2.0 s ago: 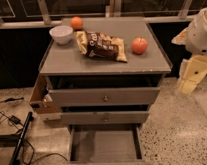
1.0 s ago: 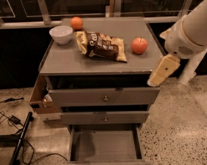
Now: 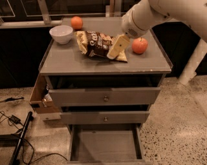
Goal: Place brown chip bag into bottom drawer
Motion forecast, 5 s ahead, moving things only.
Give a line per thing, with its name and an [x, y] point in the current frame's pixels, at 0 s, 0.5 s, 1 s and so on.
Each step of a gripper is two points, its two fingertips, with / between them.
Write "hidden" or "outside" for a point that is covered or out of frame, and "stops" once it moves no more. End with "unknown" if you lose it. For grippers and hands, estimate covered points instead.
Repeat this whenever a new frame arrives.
brown chip bag: [101, 46] [101, 46] [101, 46] [101, 46] [101, 47] [100, 48] [98, 48] [101, 52] [105, 57] [109, 61] [115, 80]
robot gripper: [110, 57]/[123, 20] [97, 55]/[109, 21] [93, 57]/[105, 26] [92, 59]/[103, 32] [92, 59]/[101, 35] [93, 55]/[99, 40] [93, 53]/[98, 44] [96, 57]/[101, 46] [100, 61]/[105, 50] [104, 66]/[109, 54] [109, 84]/[113, 71]

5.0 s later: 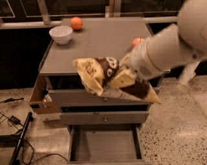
brown chip bag: [115, 80] [110, 104] [106, 125] [106, 128] [103, 138] [100, 147] [99, 150] [97, 149] [97, 145] [99, 142] [101, 141]
robot gripper: [109, 84]/[113, 71] [106, 109]/[109, 96] [102, 131]/[105, 118] [102, 134]/[106, 121] [101, 144]/[104, 132] [98, 152]/[102, 141] [97, 154]/[101, 144] [97, 153]/[100, 143] [97, 148]/[100, 139] [100, 145]/[102, 137] [101, 144]/[104, 136]

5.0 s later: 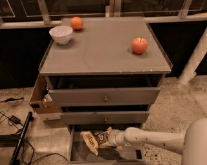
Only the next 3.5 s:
brown chip bag: [101, 141] [104, 141] [106, 141] [106, 141] [106, 140] stops
robot gripper: [101, 144]/[104, 136] [104, 145]/[106, 137] [106, 145]/[109, 138] [106, 145]/[109, 137] [106, 144]/[109, 137] [106, 144]/[109, 137] [106, 144]/[108, 137] [105, 147]/[110, 132]

